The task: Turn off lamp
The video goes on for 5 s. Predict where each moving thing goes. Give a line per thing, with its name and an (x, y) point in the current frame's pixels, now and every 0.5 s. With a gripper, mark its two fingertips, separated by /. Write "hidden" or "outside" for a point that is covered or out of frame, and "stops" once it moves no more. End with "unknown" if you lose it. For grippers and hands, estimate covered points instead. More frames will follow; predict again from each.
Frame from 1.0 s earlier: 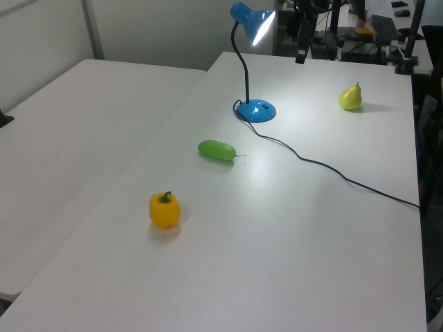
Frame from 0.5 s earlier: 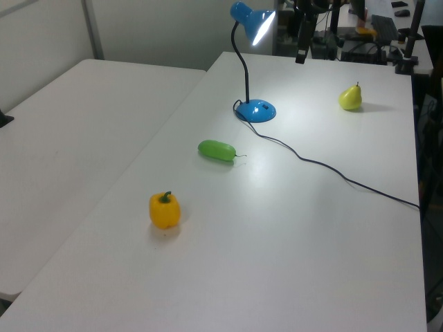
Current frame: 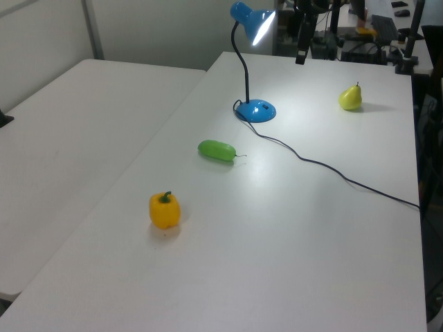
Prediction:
gripper: (303, 52)/(299, 64) (299, 63)/(299, 65) (300, 66)/(300, 66) (307, 77)/(307, 77) (297, 87)/(297, 87) (284, 87)/(284, 87) (275, 91)/(275, 92) (272, 97)/(272, 97) (272, 101)/(272, 102) (270, 104)/(270, 104) (268, 105)/(268, 105)

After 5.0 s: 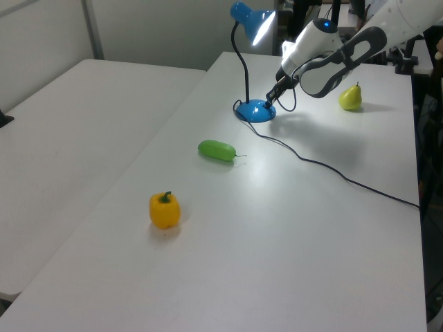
gripper: (268, 105)/(268, 105) (268, 106)/(268, 106) (268, 106)/(268, 106) (269, 107)/(268, 107) (269, 108)/(269, 108) (278, 111)/(278, 111) (306, 101)/(302, 106) (330, 69)/(318, 78) (327, 49)/(311, 56) (319, 54)/(306, 63) (313, 56)/(304, 67)

